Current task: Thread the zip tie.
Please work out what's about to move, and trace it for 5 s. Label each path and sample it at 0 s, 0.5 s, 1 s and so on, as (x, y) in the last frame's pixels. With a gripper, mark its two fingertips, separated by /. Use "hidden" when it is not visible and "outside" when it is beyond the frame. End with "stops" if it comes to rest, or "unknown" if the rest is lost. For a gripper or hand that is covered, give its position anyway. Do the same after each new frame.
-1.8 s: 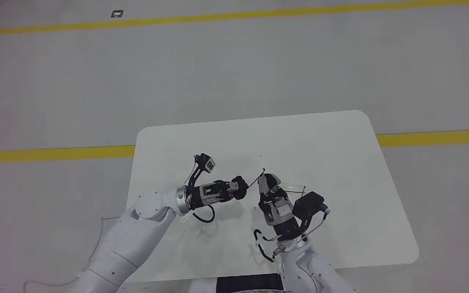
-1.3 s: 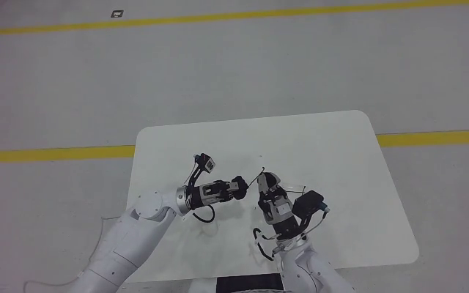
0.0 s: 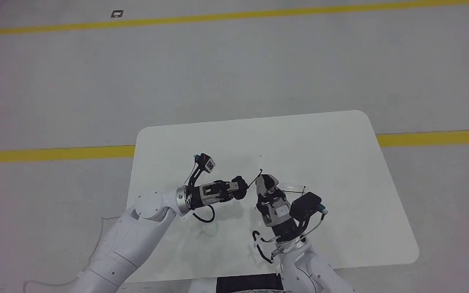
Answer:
black zip tie: (245, 188) (245, 188) (245, 188) (245, 188) (245, 188) (245, 188) (245, 188) (244, 189) (238, 194) (233, 199) (231, 200)
robot's left gripper: (246, 185)/(246, 185) (246, 185)/(246, 185) (246, 185)/(246, 185) (246, 185)/(246, 185) (246, 185)/(246, 185) (246, 185)/(246, 185) (246, 185)/(246, 185) (246, 185)/(246, 185) (247, 186)/(247, 185) (235, 195)/(235, 195) (233, 202)/(233, 202)

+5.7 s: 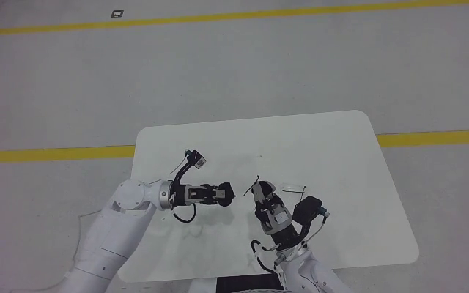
black zip tie: (252, 186) (247, 187) (244, 187) (243, 187) (243, 187) (243, 187) (243, 188) (245, 190) (245, 191) (244, 192) (240, 194)
robot's right gripper: (255, 182)/(255, 181) (250, 183)/(250, 183) (247, 183)/(248, 183) (247, 182)/(247, 182) (247, 182)/(248, 182) (247, 182)/(247, 182) (246, 183)/(247, 183) (250, 185)/(250, 185) (250, 187)/(251, 187) (248, 190)/(249, 190) (245, 190)/(245, 190)

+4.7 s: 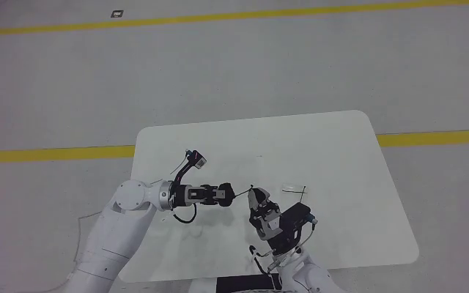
black zip tie: (244, 192) (237, 196) (236, 196) (237, 196) (238, 195) (235, 188) (221, 166) (223, 159) (222, 154) (224, 151) (226, 150)
black zip tie: (232, 196) (232, 196) (232, 196) (232, 196) (232, 196) (230, 192) (220, 178) (223, 173) (222, 167) (224, 166) (227, 165)
robot's left gripper: (234, 194)/(234, 194) (234, 194)/(234, 194) (234, 194)/(234, 194) (234, 194)/(234, 194) (234, 194)/(234, 194) (233, 188)/(233, 188) (223, 177)/(223, 177) (223, 169)/(222, 169) (222, 164)/(222, 164) (225, 163)/(225, 163) (228, 163)/(228, 163)
robot's right gripper: (250, 189)/(250, 188) (243, 191)/(244, 191) (244, 191)/(244, 191) (239, 194)/(240, 194) (239, 200)/(261, 186) (233, 212)/(271, 181) (224, 226)/(264, 180) (226, 210)/(266, 166) (225, 207)/(260, 165) (224, 205)/(256, 162) (223, 198)/(257, 157)

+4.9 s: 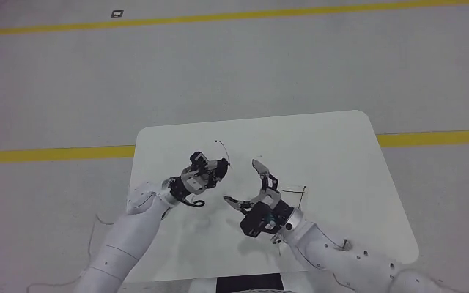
black zip tie: (226, 149) (226, 150) (226, 151) (225, 152) (225, 154) (224, 157) (226, 161) (232, 164) (236, 165) (239, 166) (242, 166)
robot's right gripper: (223, 199)/(257, 158) (223, 194)/(256, 156) (226, 178)/(236, 167) (227, 171)/(235, 163) (228, 168)/(233, 163) (233, 166)/(233, 165) (237, 166)/(237, 166) (243, 166)/(244, 165) (249, 166)/(249, 166) (251, 167)/(252, 166) (254, 166)/(255, 166)

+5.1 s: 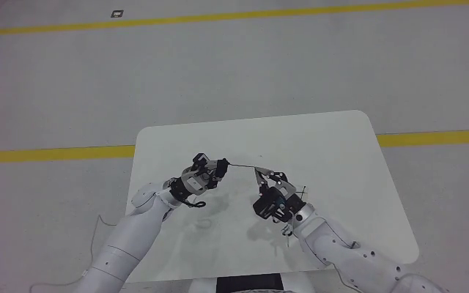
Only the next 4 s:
black zip tie: (243, 166) (226, 177) (225, 178) (226, 185) (229, 188) (235, 189) (241, 191) stops
black zip tie: (227, 164) (227, 164) (227, 164) (230, 178) (233, 185) (239, 186) (244, 188) stops
robot's left gripper: (228, 163)/(228, 163) (228, 163)/(228, 163) (228, 163)/(228, 163) (236, 177)/(236, 177) (236, 182)/(236, 182) (237, 184)/(237, 184) (247, 188)/(247, 187) stops
robot's right gripper: (255, 166)/(256, 166) (260, 165)/(260, 165) (245, 183)/(269, 159) (242, 191)/(278, 156) (242, 190)/(279, 155) (264, 172)/(305, 144) (274, 174)/(315, 148) stops

